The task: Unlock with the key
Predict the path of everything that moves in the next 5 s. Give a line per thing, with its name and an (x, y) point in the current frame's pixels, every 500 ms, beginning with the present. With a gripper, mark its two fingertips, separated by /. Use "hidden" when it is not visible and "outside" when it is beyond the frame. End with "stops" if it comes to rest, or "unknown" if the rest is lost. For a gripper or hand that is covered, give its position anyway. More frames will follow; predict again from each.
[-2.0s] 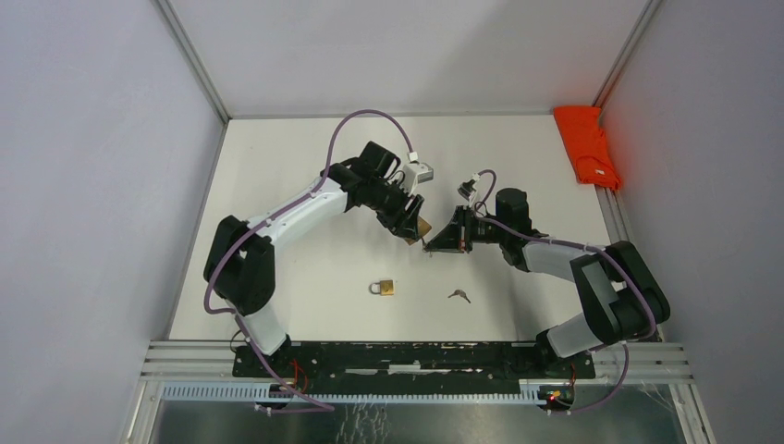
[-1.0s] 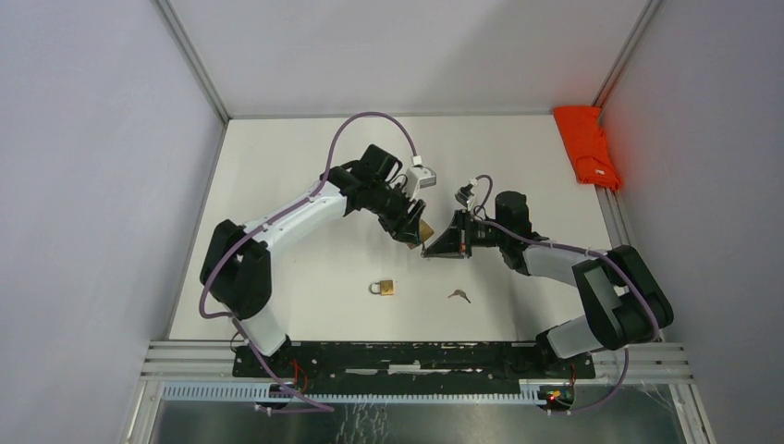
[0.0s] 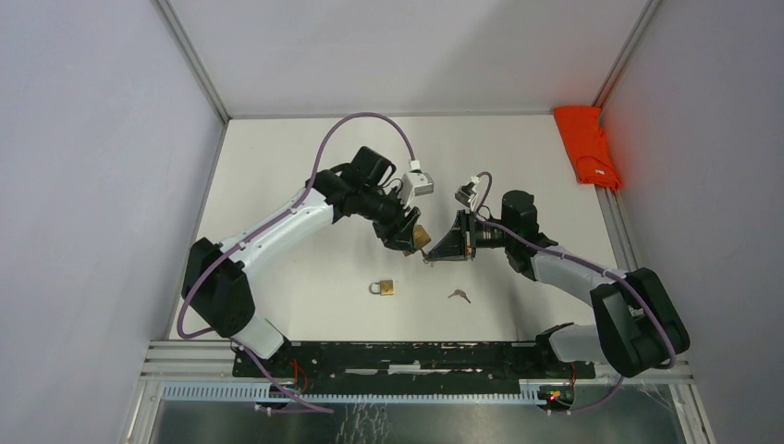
large brass padlock: (413, 234) (414, 236) (415, 238) (416, 238) (416, 237) (416, 235) (416, 233) (417, 230) (421, 226) (424, 223) (424, 221)
silver keys on a ring: (426, 258) (428, 261) (429, 264) (428, 263) (427, 263) (426, 259) (424, 253) (425, 247) (431, 240) stops
robot's left gripper: (409, 237)/(415, 250) (410, 239)/(416, 253) (411, 239)/(417, 253) (411, 240)/(417, 254) (412, 240)/(418, 254) (412, 238)/(419, 252) (412, 235)/(419, 249) (410, 229)/(418, 243) (415, 229)/(426, 240) (415, 222)/(429, 231) (413, 219)/(427, 228)
robot's right gripper: (427, 257)/(427, 257) (428, 260)/(428, 260) (429, 264)/(429, 264) (428, 264)/(428, 264) (427, 262)/(427, 262) (426, 258)/(426, 258) (424, 248)/(424, 248) (422, 241)/(422, 243) (433, 231)/(438, 232) stops

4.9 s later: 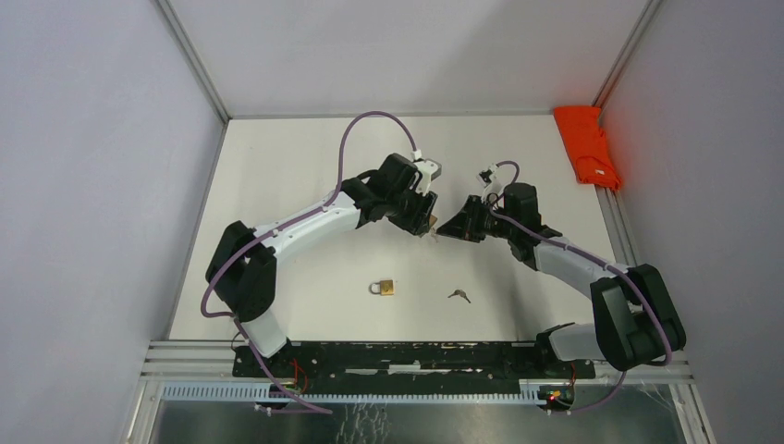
large brass padlock: (424, 221) (423, 220) (423, 220) (423, 218) (423, 217) (416, 211) (412, 205) (418, 213) (424, 228) (426, 222) (426, 212)
silver keys on a ring: (434, 234) (432, 235) (430, 235) (431, 232) (432, 228) (427, 221) (422, 215) (425, 223) (428, 237) stops
robot's left gripper: (414, 220)/(428, 229) (413, 220)/(428, 228) (412, 219)/(427, 228) (412, 219)/(427, 228) (413, 218)/(427, 226) (409, 211)/(423, 219) (428, 192)/(429, 193) (427, 186)/(427, 186) (408, 150)/(408, 150) (421, 175)/(421, 175) (428, 178)/(428, 178)
robot's right gripper: (438, 230)/(440, 230) (435, 231)/(436, 232) (435, 235)/(436, 236) (432, 231)/(434, 232) (431, 227)/(431, 227) (424, 220)/(424, 220) (416, 212)/(416, 212) (419, 214)/(419, 214) (423, 236)/(423, 236) (430, 232)/(431, 236) (448, 244)/(451, 246)

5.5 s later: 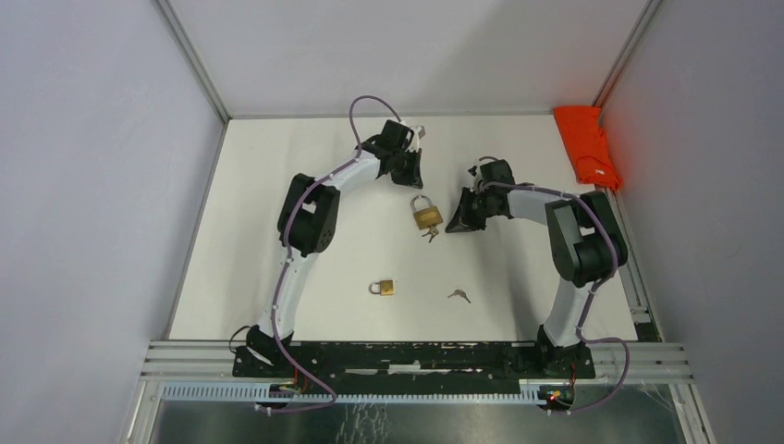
silver keys on a ring: (430, 233) (446, 214) (446, 211) (447, 211) (449, 212) (452, 214) (451, 215) (443, 224) stops
robot's left gripper: (421, 188)/(421, 188) (412, 214)/(412, 214) (393, 221)/(393, 221) (415, 234)/(415, 234) (413, 228)/(413, 228) (418, 206)/(418, 206) (420, 217)/(420, 217) (418, 216)/(418, 216) (393, 205)/(406, 208) (407, 205)/(424, 206) (399, 216)/(419, 216)
robot's right gripper: (448, 230)/(448, 230) (438, 200)/(438, 200) (451, 197)/(451, 197) (456, 194)/(456, 194) (452, 201)/(452, 201) (461, 206)/(461, 206) (453, 210)/(453, 210) (441, 216)/(441, 216) (454, 205)/(457, 205) (447, 209)/(452, 209) (434, 219)/(440, 219)

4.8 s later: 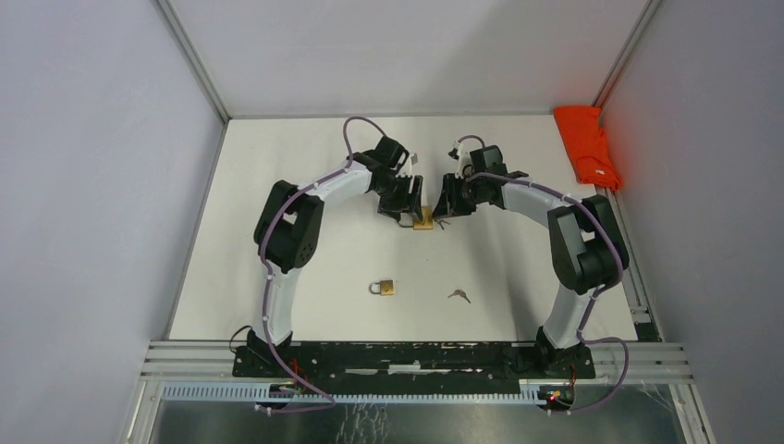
large brass padlock: (415, 217) (412, 218) (422, 221) (421, 221) (421, 221) (422, 217) (420, 217) (403, 206) (379, 229) (368, 243) (368, 244)
silver keys on a ring: (440, 222) (437, 223) (447, 223) (447, 222) (447, 222) (446, 217) (442, 213) (404, 219) (394, 225) stops
robot's left gripper: (401, 218)/(421, 219) (408, 218)/(426, 217) (420, 224)/(427, 223) (391, 213)/(411, 214) (395, 216)/(412, 219) (405, 220)/(405, 220) (400, 217)/(400, 217) (403, 194)/(403, 194) (408, 167)/(408, 167) (360, 237)/(374, 240) (357, 242)/(382, 249)
robot's right gripper: (434, 215)/(441, 215) (432, 221)/(439, 221) (434, 222)/(441, 223) (439, 209)/(446, 209) (441, 216)/(448, 216) (443, 224)/(449, 224) (440, 213)/(448, 213) (426, 199)/(433, 199) (417, 202)/(419, 207) (431, 203)/(441, 201) (437, 221)/(450, 217)

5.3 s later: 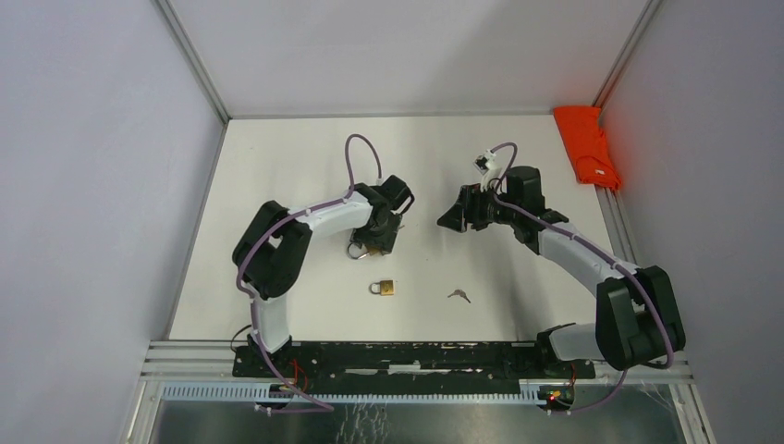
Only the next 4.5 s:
large brass padlock: (369, 244) (377, 240) (401, 226) (414, 226) (415, 233) (415, 237) (416, 237) stops
silver keys on a ring: (394, 228) (394, 235) (415, 220) (430, 219) (431, 221) (432, 221) (433, 221) hidden hidden hidden
robot's left gripper: (362, 247)/(382, 252) (381, 249)/(381, 249) (409, 227)/(409, 227) (418, 228)/(418, 228) (421, 228)/(421, 228) (413, 228)/(413, 228) (398, 248)/(405, 251) (402, 240)/(409, 244) (403, 246)/(411, 253) (411, 245)/(421, 253)
robot's right gripper: (439, 221)/(453, 216) (442, 218)/(457, 213) (437, 223)/(451, 221) (426, 215)/(437, 220) (428, 219)/(439, 232) (425, 220)/(437, 233) (429, 229)/(443, 240) (436, 222)/(450, 232) stops

